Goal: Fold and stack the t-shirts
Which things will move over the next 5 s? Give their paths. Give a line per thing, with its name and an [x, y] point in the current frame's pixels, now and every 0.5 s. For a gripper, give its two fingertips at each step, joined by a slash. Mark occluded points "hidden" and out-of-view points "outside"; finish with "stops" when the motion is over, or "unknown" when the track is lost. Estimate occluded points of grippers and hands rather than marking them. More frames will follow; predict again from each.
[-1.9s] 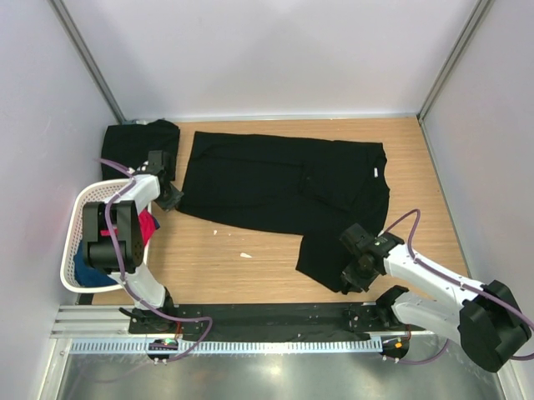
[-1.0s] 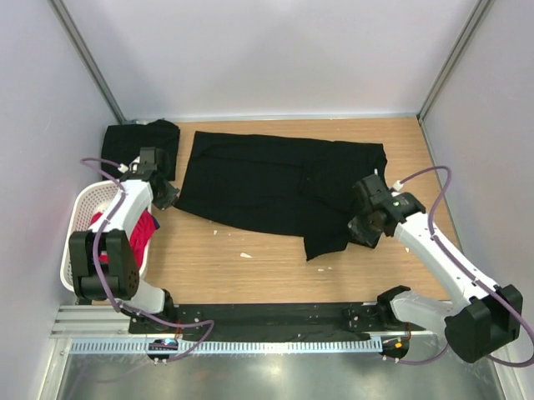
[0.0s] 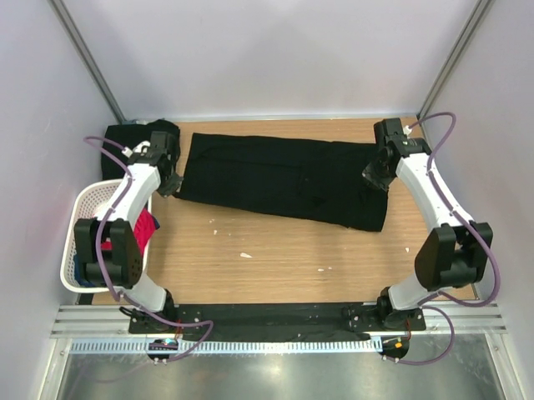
black t-shirt: [286, 177] [286, 174] [285, 173] [285, 172] [285, 172] [285, 172] [285, 172] [285, 172] [290, 173] [290, 182] [291, 194]
robot's left gripper: [171, 192]/[171, 192] [173, 178]/[173, 178] [175, 174]/[175, 174] [178, 170]/[178, 170] [180, 167]/[180, 167] [177, 162]/[191, 154] [200, 166]/[227, 157] [209, 192]/[235, 186] [209, 198]/[234, 192] [202, 215]/[227, 207] [192, 237]/[218, 230]
robot's right gripper: [369, 185]/[370, 186] [369, 173]/[370, 173] [366, 162]/[367, 162] [364, 160]/[365, 160] [363, 158]/[364, 159] [350, 145]/[366, 155] [348, 171]/[367, 184] [346, 192]/[365, 204] [363, 192]/[382, 203] [365, 196]/[385, 206] [370, 214]/[392, 225]

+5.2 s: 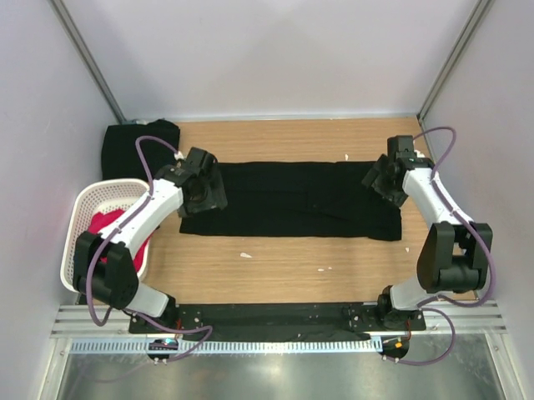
black t-shirt: [292, 199] [292, 199] [292, 199] [292, 199] [292, 199] [292, 198] [292, 198] [289, 195] [282, 202] [277, 208] [269, 211]
robot's left gripper: [194, 214]/[222, 207] [203, 209]/[230, 202] [204, 213]/[231, 206] [203, 212]/[230, 206] [203, 218]/[230, 211] [206, 208]/[233, 204] [214, 178]/[239, 178] [210, 204]/[236, 200] [238, 246]/[265, 240] [256, 259]/[284, 257] [264, 266]/[292, 265]
robot's right gripper: [367, 189]/[387, 203] [359, 214]/[372, 228] [351, 219]/[357, 224] [355, 214]/[356, 214] [330, 170]/[332, 171] [318, 163]/[339, 168] [343, 193]/[363, 205] [342, 182]/[362, 193] [327, 151]/[348, 158] [299, 140]/[319, 146] [265, 141]/[286, 145]

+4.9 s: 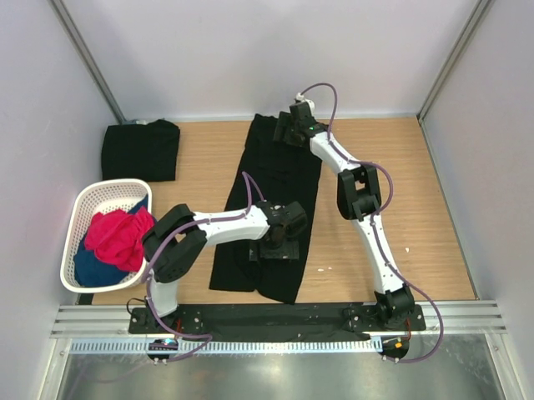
robot's left gripper: [262, 265]/[290, 264] [269, 270]/[298, 269] [269, 256]/[298, 260] [230, 253]/[258, 249] [246, 265]/[260, 264] [240, 280]/[254, 280] [238, 286]/[254, 289] [228, 278]/[253, 276] [211, 300]/[227, 293] [211, 307]/[225, 301] [212, 307]/[225, 301]
robot's right gripper: [274, 140]/[295, 144] [256, 141]/[277, 144] [253, 139]/[275, 142] [286, 177]/[311, 184] [298, 262]/[312, 263] [295, 274]/[308, 274] [304, 281]/[318, 281] [298, 272]/[320, 275] [312, 293]/[328, 298] [310, 296]/[323, 300] [306, 297]/[317, 301]

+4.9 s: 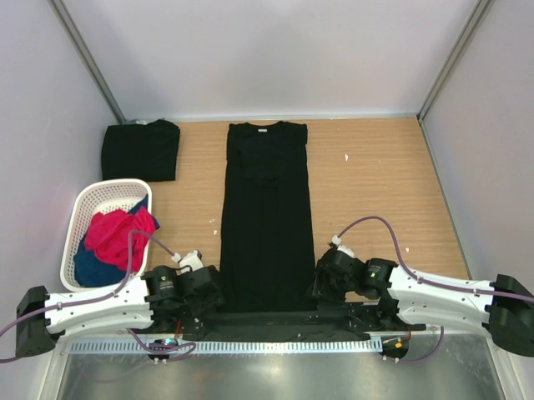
black t-shirt: [267, 218] [267, 218] [267, 213] [267, 203] [267, 190] [267, 185] [267, 182] stops
robot's left gripper: [212, 307]/[225, 301] [215, 308]/[224, 304] [222, 303]/[222, 303] [222, 263]/[222, 263] [223, 215]/[223, 215] [229, 195]/[230, 195] [229, 187]/[229, 187] [229, 192]/[229, 192] [221, 163]/[238, 161] [231, 194]/[246, 188] [240, 199]/[248, 196]
robot's right gripper: [306, 297]/[317, 301] [310, 299]/[315, 301] [314, 301]/[314, 302] [305, 272]/[306, 272] [301, 222]/[301, 222] [305, 198]/[305, 198] [300, 189]/[300, 189] [299, 190]/[300, 190] [300, 169]/[312, 175] [281, 186]/[291, 189] [277, 191]/[283, 193]

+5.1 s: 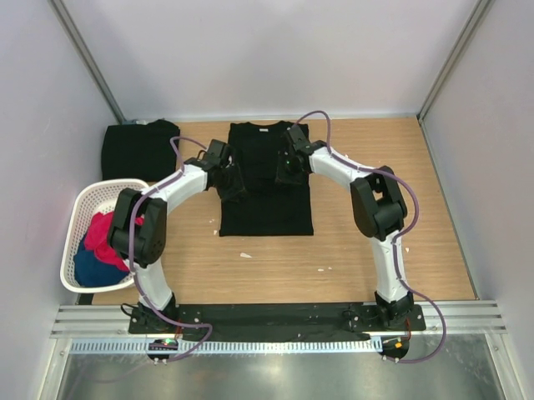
robot's left gripper: [240, 199]/[248, 196] [235, 189]/[250, 184] [243, 184]/[249, 182] [237, 183]/[247, 181] [224, 170]/[232, 167] [228, 179]/[232, 177] [231, 177]/[231, 177] [232, 169]/[232, 169] [233, 170]/[233, 170] [218, 168]/[237, 162] [213, 228]/[231, 220]
robot's right gripper: [276, 185]/[282, 187] [282, 152]/[298, 156] [285, 166]/[301, 169] [290, 176]/[305, 179] [298, 176]/[298, 176] [303, 170]/[303, 170] [306, 170]/[307, 170] [310, 167]/[310, 167] [310, 171]/[313, 172] [297, 162]/[319, 166] [307, 223]/[329, 230]

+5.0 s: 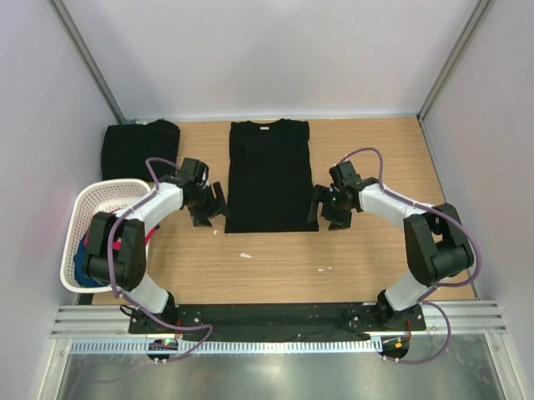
black t-shirt: [271, 177] [271, 177] [272, 185] [274, 201] [276, 219] [275, 232] [272, 217] [272, 209] [273, 207] [272, 201] [275, 187]
robot's left gripper: [213, 224]/[231, 216] [218, 229]/[230, 223] [226, 232]/[232, 228] [231, 234]/[231, 234] [227, 272]/[227, 272] [223, 282]/[224, 282] [214, 235]/[214, 235] [215, 202]/[215, 202] [217, 182]/[217, 182] [223, 171]/[223, 171] [214, 135]/[235, 128]
robot's right gripper: [307, 221]/[328, 227] [306, 223]/[322, 228] [308, 225]/[319, 229] [315, 231]/[315, 231] [328, 273]/[328, 273] [336, 276]/[336, 277] [329, 232]/[330, 232] [330, 196]/[330, 196] [325, 178]/[325, 178] [316, 169]/[316, 169] [306, 134]/[327, 141]

